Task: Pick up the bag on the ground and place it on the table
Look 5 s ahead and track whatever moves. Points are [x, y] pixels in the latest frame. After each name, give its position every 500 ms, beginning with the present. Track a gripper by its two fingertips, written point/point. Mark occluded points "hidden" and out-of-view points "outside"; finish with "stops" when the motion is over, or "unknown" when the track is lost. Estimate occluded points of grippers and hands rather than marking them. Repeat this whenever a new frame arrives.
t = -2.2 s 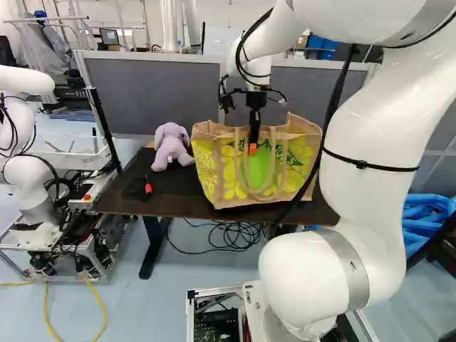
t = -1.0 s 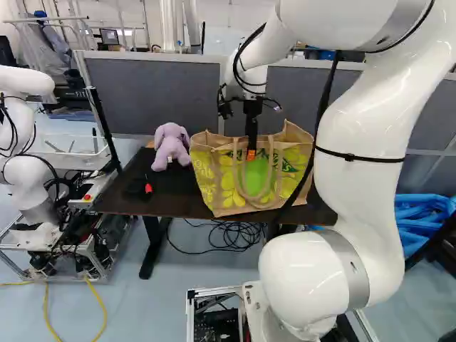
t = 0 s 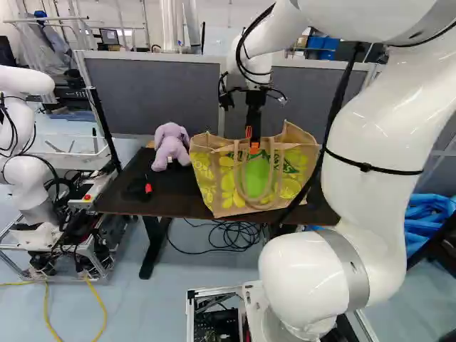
yellow and green patterned tote bag: [253, 172] [253, 172] [253, 172] [253, 172] [252, 169] [250, 164] [247, 157] [244, 150] [241, 144] [240, 141] [239, 139]
robot's right gripper: [251, 153]/[247, 139] [254, 147]/[250, 133] [256, 139]/[252, 125] [258, 133]/[253, 120] stops

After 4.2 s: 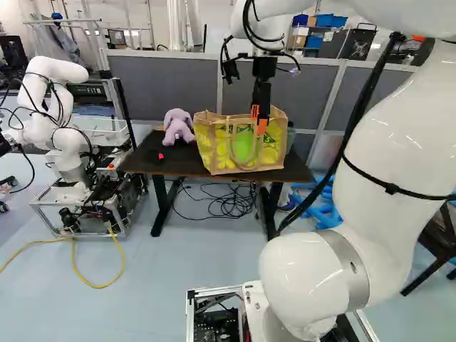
robot's right gripper: [258, 133]/[253, 120] [258, 133]/[253, 120] [258, 133]/[253, 120] [257, 134]/[253, 120] [255, 137]/[253, 122] [250, 143]/[253, 125] [245, 148]/[254, 128] [240, 152]/[255, 133] [236, 155]/[257, 137] [234, 155]/[260, 142] [234, 155]/[262, 146]

